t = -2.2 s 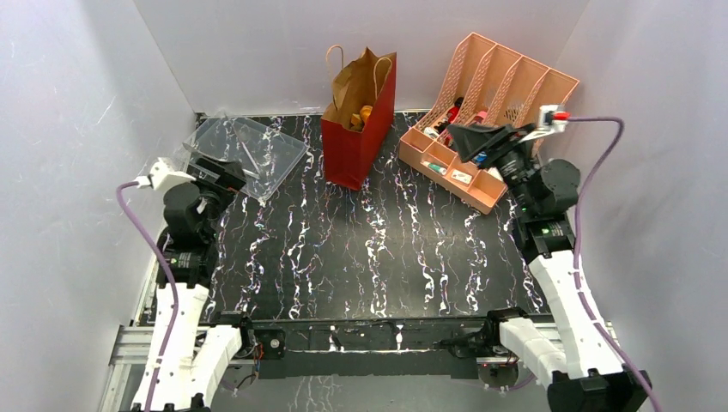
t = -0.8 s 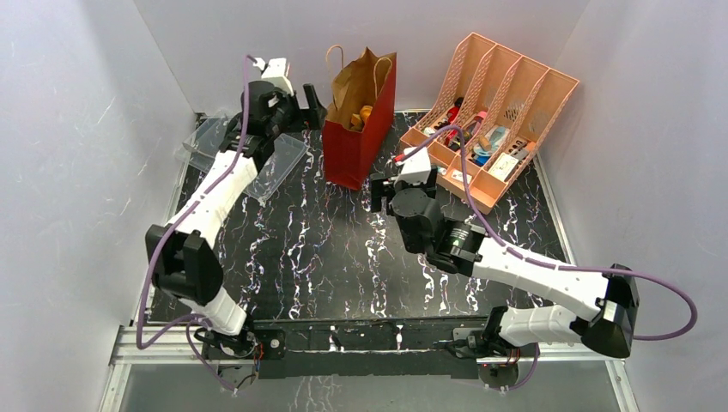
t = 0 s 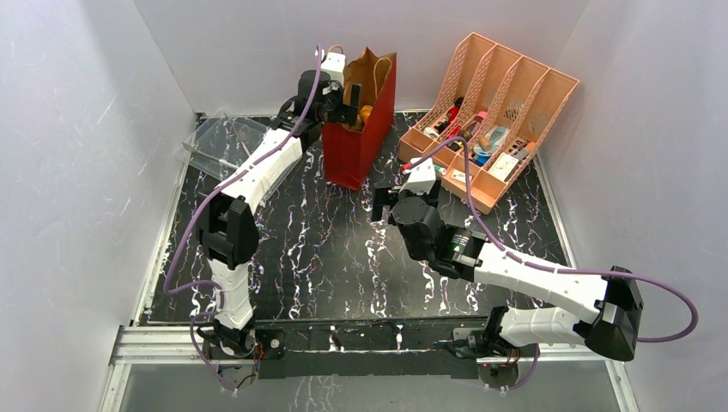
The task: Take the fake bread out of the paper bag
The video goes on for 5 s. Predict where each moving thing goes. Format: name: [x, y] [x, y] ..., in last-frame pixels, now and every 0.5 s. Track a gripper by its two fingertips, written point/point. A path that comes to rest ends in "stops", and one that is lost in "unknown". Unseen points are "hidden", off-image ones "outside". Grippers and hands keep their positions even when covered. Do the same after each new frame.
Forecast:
clear plastic tray: [246, 156] [246, 156] [246, 156] [246, 156] [246, 156] [243, 158] [232, 170] [229, 197] [253, 230] [294, 239] [333, 233]
metal tongs: [233, 153] [233, 153] [233, 153] [233, 153] [233, 153] [232, 155] [224, 169] [222, 192] [248, 224] [291, 232] [331, 227]
robot's left gripper: [322, 101]/[353, 108] [272, 73]/[310, 73] [207, 121]/[240, 108] [250, 161]/[277, 156] [277, 180]/[302, 183] [269, 182]/[293, 184] [278, 188]/[283, 188] [287, 204]/[287, 204] [313, 243]/[313, 243] [352, 268]/[352, 269] [393, 262]/[393, 263]
robot's right gripper: [376, 193]/[408, 189] [377, 194]/[409, 190] [375, 194]/[407, 190] [369, 199]/[400, 194] [368, 199]/[399, 195] [371, 201]/[402, 196] [373, 201]/[404, 198] [389, 203]/[421, 201] [404, 210]/[437, 210] [425, 202]/[460, 205] [448, 207]/[483, 218]

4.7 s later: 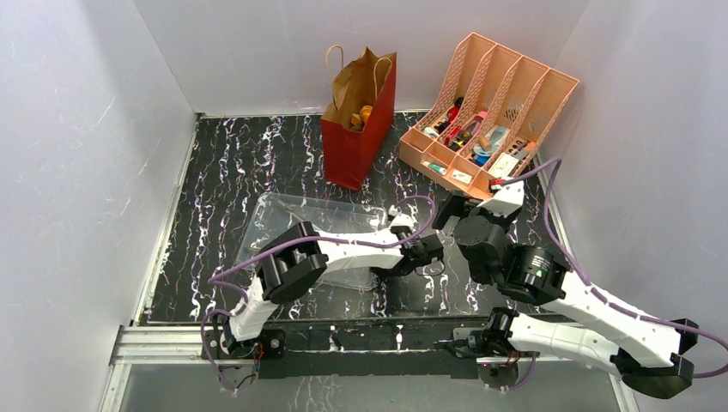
red paper bag: [359, 120] [359, 120] [361, 116] [361, 116] [361, 116] [361, 116] [361, 116] [357, 115] [349, 112] [339, 114] [303, 117]
clear plastic tray: [312, 240] [348, 228] [357, 226] stops
metal tongs: [309, 233] [345, 223] stops
orange bread loaf: [365, 116] [365, 116] [367, 116] [367, 116] hidden [367, 116] [367, 116] hidden hidden hidden [312, 116]
pale bread pieces: [356, 122] [356, 122] [357, 121] [357, 121] hidden [357, 121] [357, 121] hidden hidden hidden [298, 121]
robot's left gripper: [374, 266]/[374, 266] [409, 257]/[410, 257] [409, 255]/[431, 260] [384, 228]/[415, 233] [340, 123]/[377, 118] [299, 100]/[333, 95] [320, 97]/[351, 95] [320, 101]/[349, 101] [317, 91]/[317, 91] [295, 89]/[295, 89] [261, 81]/[261, 81]
robot's right gripper: [440, 202]/[475, 209] [456, 211]/[490, 224] [461, 207]/[494, 224] [455, 194]/[487, 211] [438, 199]/[473, 209] [422, 198]/[458, 204] [412, 198]/[449, 201] [405, 198]/[441, 198] [398, 202]/[433, 199] [395, 204]/[430, 200] [392, 206]/[426, 201]

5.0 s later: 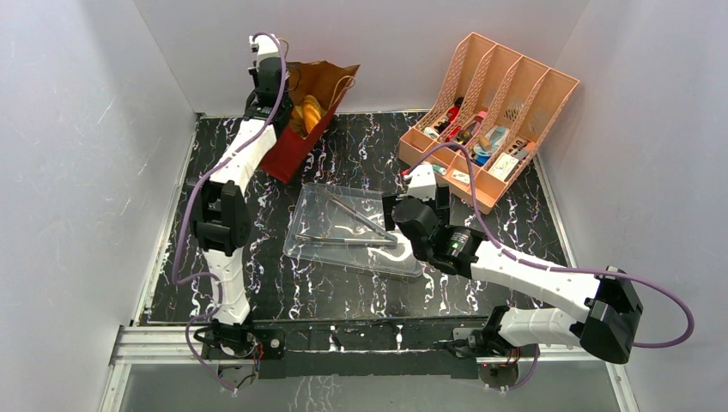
red paper bag: [303, 117] [252, 140] [252, 156] [255, 169] [256, 172] [257, 173] [258, 176] [260, 179] [259, 181] [255, 186] [252, 188]
clear plastic tray: [355, 229] [355, 229] [355, 229] [355, 229] [356, 227] [358, 220] [362, 205] [365, 197] stops
metal tongs: [348, 228] [348, 228] [348, 228] [346, 228] [346, 226] [348, 218] [352, 202] [355, 192] stops
orange bread loaf: [312, 116] [255, 140] [255, 153] [259, 165] [261, 167] [262, 169] [262, 173] [264, 175] [263, 177] [259, 181] [255, 181]
pale bread pieces: [298, 121] hidden [245, 163] [245, 173] [247, 176] [248, 178] [251, 186] [255, 192] [251, 194] [243, 198] [243, 200]
robot's left gripper: [261, 81]/[261, 81] [203, 104]/[203, 104] [211, 139]/[211, 139] [211, 148]/[211, 148] [213, 154]/[213, 154] [214, 155]/[214, 155] [220, 163]/[220, 163] [229, 169]/[229, 169] [231, 163]/[231, 163] [214, 155]/[214, 155] [213, 169]/[213, 169]
robot's right gripper: [392, 206]/[426, 201] [375, 216]/[405, 204] [368, 201]/[394, 186] [361, 199]/[383, 181] [358, 193]/[372, 180] [370, 187]/[374, 184] [387, 173]/[391, 172] [385, 169]/[401, 163] [378, 167]/[398, 160] [363, 196]/[383, 185] [358, 211]/[380, 199]

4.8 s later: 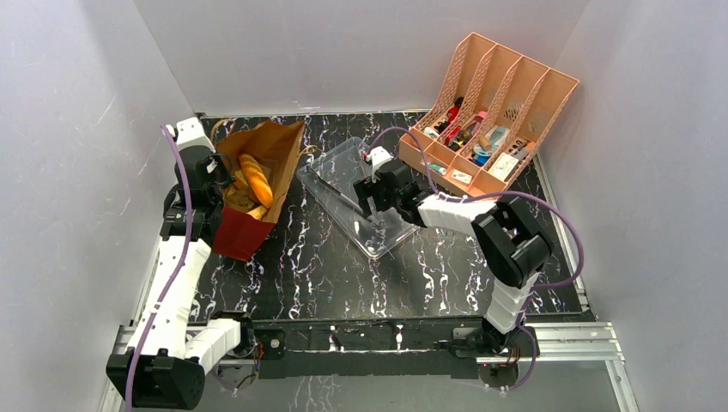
red paper bag: [253, 188] [252, 189] [251, 189] [253, 190] [260, 194] [275, 198] [289, 202] [287, 202] [286, 203] [284, 206] [283, 211]
metal tongs: [355, 192] [355, 192] [356, 192] [357, 192] [366, 186] [375, 168] [370, 167] [365, 203] [351, 231] [330, 235] [320, 237]
orange bread loaf: [256, 181] [254, 182] [254, 182] [255, 183] [262, 186] [271, 193] [280, 201] hidden hidden [289, 201] [288, 204]
pale bread pieces: [243, 199] [242, 202] [242, 204] [243, 208] [246, 216] [249, 221] hidden hidden hidden hidden hidden
robot's left gripper: [214, 165]/[214, 165] [214, 171]/[214, 171] [217, 175]/[217, 175] [227, 177]/[227, 177] [234, 185]/[234, 185] [251, 187]/[251, 187] [286, 193]/[286, 193] [294, 192]/[294, 192] [290, 191]/[290, 191] [289, 198]/[289, 198] [281, 203]/[281, 203]
robot's right gripper: [359, 203]/[380, 191] [355, 211]/[378, 198] [352, 202]/[370, 192] [360, 209]/[370, 204] [365, 198]/[376, 193] [382, 193]/[395, 190] [378, 178]/[391, 174] [376, 224]/[389, 218] [363, 252]/[375, 246] [339, 257]/[350, 250] [329, 260]/[339, 253]

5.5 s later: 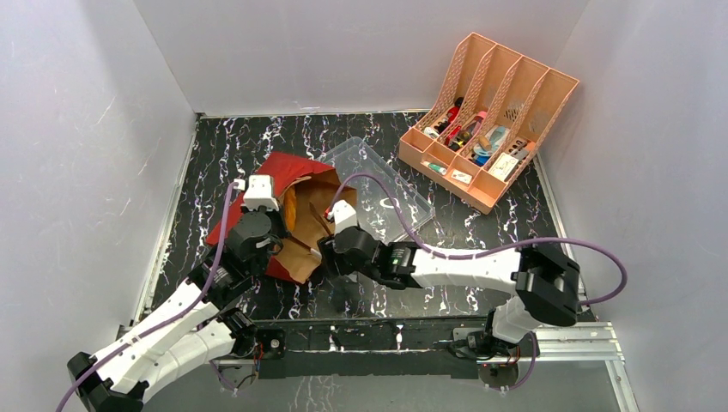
red paper bag: [282, 215] [282, 213] [280, 213] [268, 213] [264, 203] [257, 195] [251, 199] [251, 201] stops
metal tongs: [315, 238] [312, 239] [314, 234] [331, 220] [348, 215] [364, 207] [382, 198] [392, 202] [395, 200] [395, 200] [394, 208]
orange bread loaf: [288, 208] [290, 209] [293, 206] [305, 196] [318, 185] [335, 175] [358, 166] [369, 168] [371, 163] stops
robot's left gripper: [282, 205]/[282, 205] [285, 205]/[285, 205] [282, 207]/[282, 207] [275, 206]/[275, 206] [277, 195]/[277, 195] [267, 188]/[267, 188] [253, 189]/[253, 189] stops
robot's right gripper: [322, 261]/[338, 251] [327, 259]/[331, 256] [331, 258]/[336, 255] [348, 249]/[353, 246] [365, 243]/[371, 241] [378, 237]/[384, 235] [391, 225]/[397, 224] [403, 228]/[408, 227] [402, 224]/[408, 224] [402, 223]/[408, 223] [402, 230]/[412, 230]

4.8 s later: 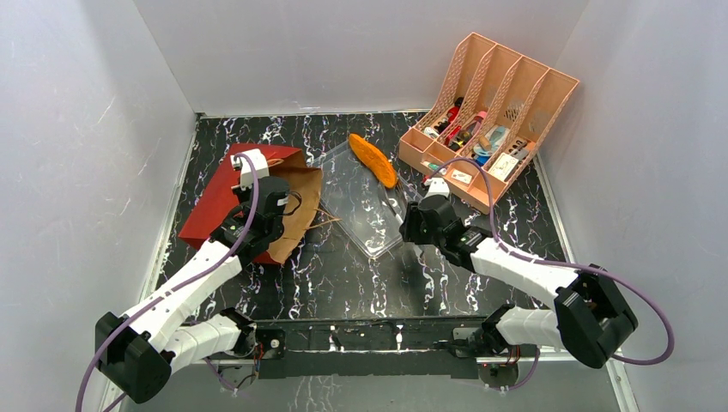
red paper bag: [250, 204] [252, 207] [254, 209] [255, 211] [257, 214] stops
metal tongs: [395, 203] [392, 218] [381, 230] [353, 238] [321, 250] [290, 253] [282, 248] [275, 247] [271, 244] stops
robot's left gripper: [251, 193]/[251, 193] [251, 196]/[251, 196] [249, 200]/[249, 200] [252, 204]/[252, 204] [252, 205]/[252, 205] [253, 209]/[253, 209] stops
robot's right gripper: [401, 228]/[411, 228] [405, 236]/[413, 236] [388, 255]/[396, 254] [366, 265]/[374, 262] [335, 274]/[343, 271] [296, 278]/[307, 274] [285, 263]/[295, 264] [277, 261]/[286, 264] [272, 256]/[280, 260] [270, 255]/[277, 259] [267, 253]/[273, 258]

